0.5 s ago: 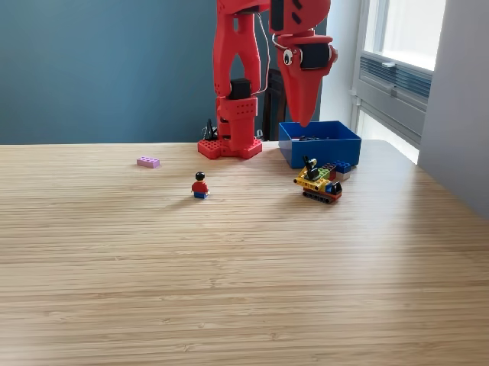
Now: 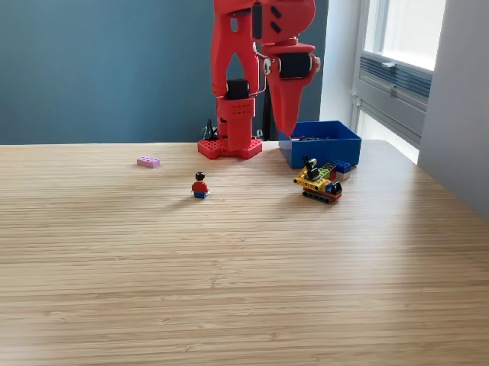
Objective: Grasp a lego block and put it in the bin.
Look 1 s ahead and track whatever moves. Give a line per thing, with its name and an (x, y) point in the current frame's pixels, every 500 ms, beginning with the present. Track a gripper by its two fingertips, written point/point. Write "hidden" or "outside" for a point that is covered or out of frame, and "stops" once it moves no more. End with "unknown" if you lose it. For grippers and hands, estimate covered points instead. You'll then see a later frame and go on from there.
gripper: (282, 133)/(285, 137) (228, 142)/(226, 150) (209, 163)/(204, 173)

